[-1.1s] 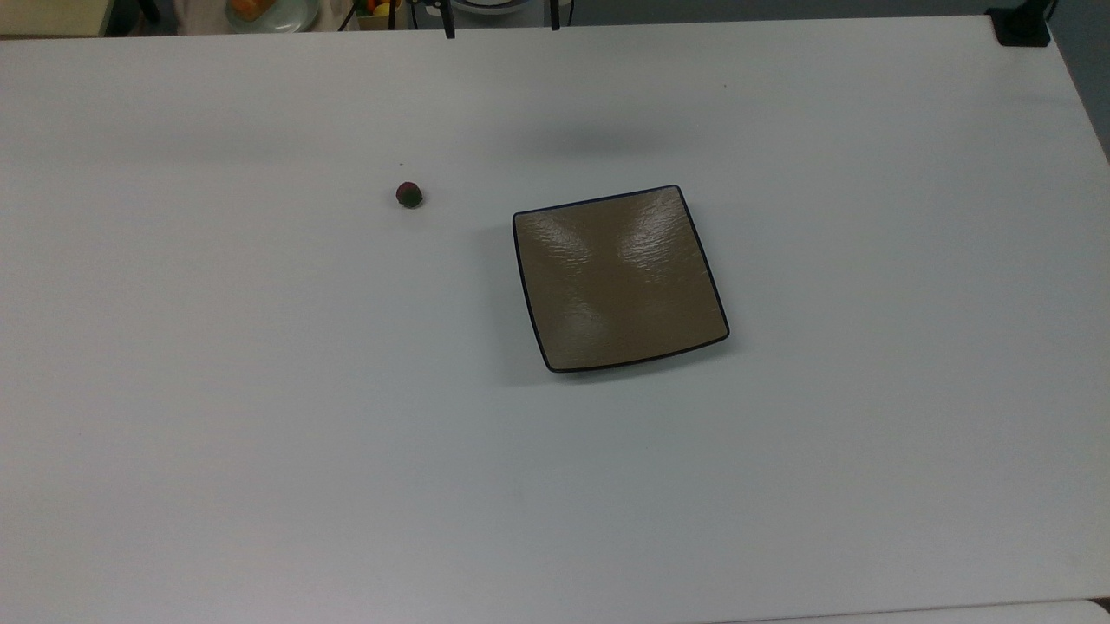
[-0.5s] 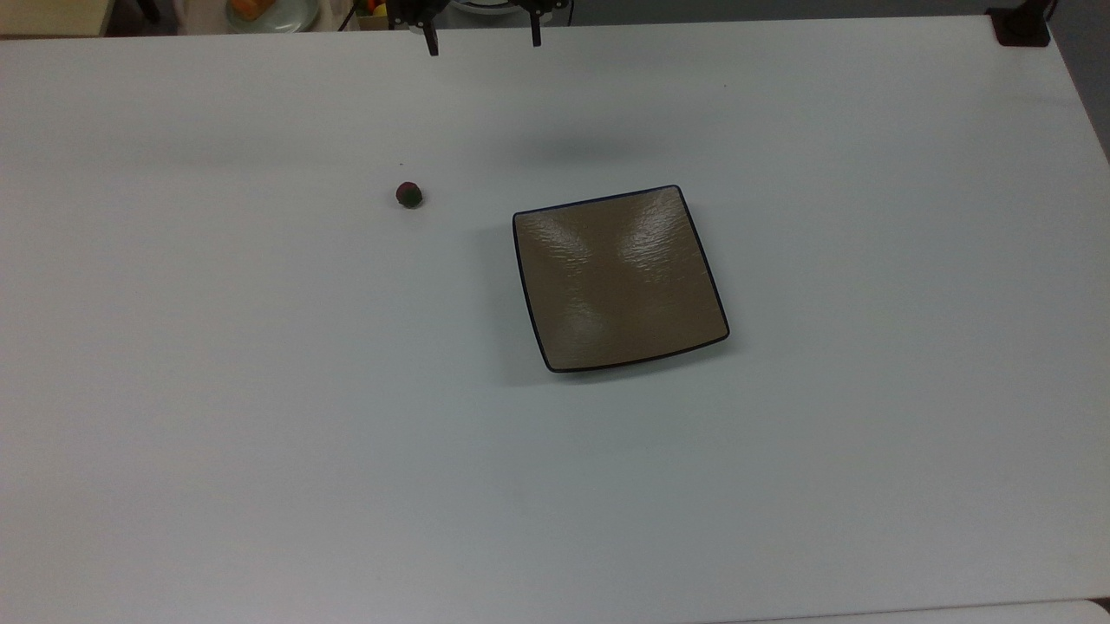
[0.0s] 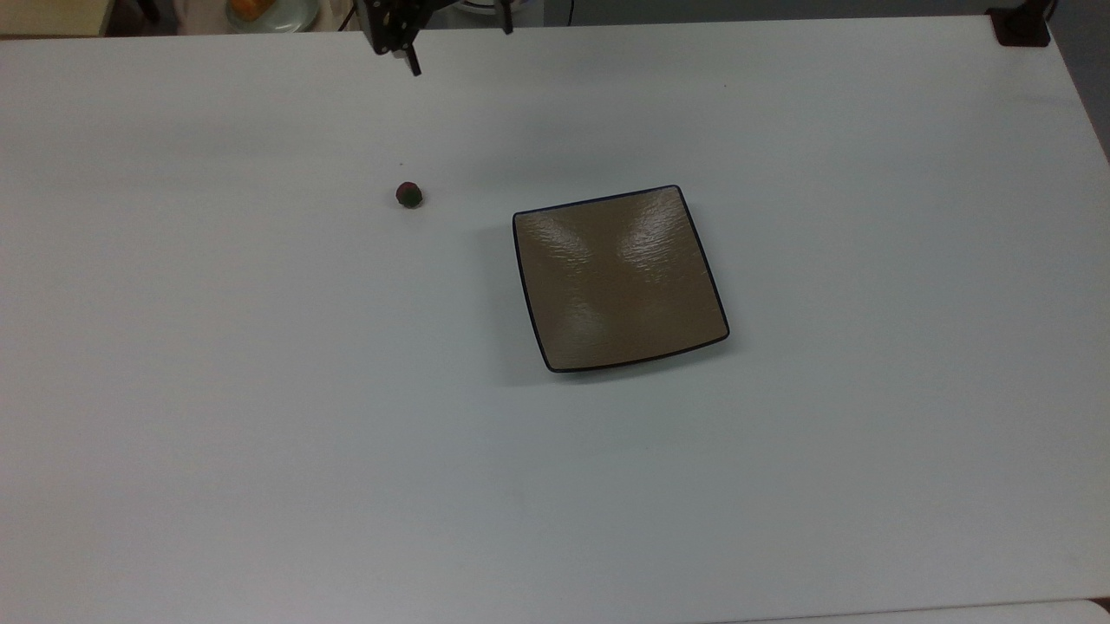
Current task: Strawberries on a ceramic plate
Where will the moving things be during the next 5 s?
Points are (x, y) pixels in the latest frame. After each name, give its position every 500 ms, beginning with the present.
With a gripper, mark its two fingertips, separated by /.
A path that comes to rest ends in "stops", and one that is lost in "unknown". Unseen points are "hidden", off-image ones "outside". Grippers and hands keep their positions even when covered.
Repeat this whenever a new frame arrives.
small strawberry: (409, 196) (409, 196) (409, 196) (409, 196) (409, 196) (409, 196) (413, 191) (427, 169) (458, 134) (556, 164) (605, 251)
gripper: (418, 68)/(503, 32) (380, 75)/(442, 16) (378, 92)/(421, 25) (365, 165)/(394, 100) (385, 203)/(408, 145) (403, 220)/(417, 176) (411, 209)/(416, 188) (414, 174)/(419, 152) (467, 140)/(478, 117) (563, 169)/(583, 151) (604, 259)/(627, 246)

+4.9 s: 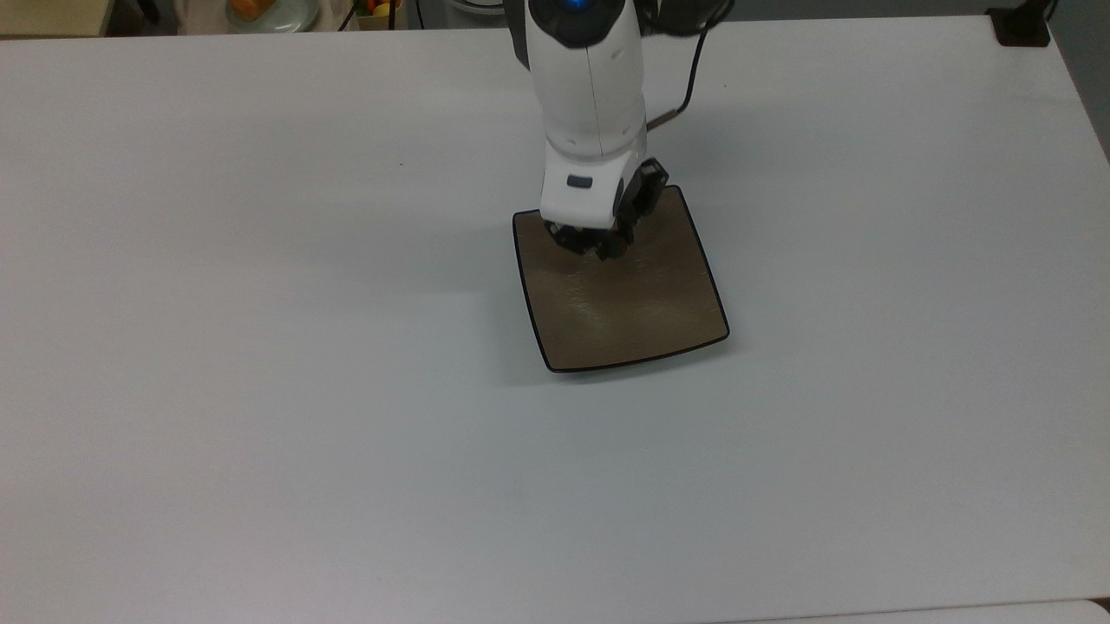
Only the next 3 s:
small strawberry: (605, 246) (604, 281) (607, 293) stops
gripper: (602, 248)/(625, 235) (603, 293)/(625, 281) (600, 298)/(628, 282) (582, 292)/(654, 259) (543, 165)/(629, 142) (459, 48)/(553, 40) (454, 61)/(549, 58)

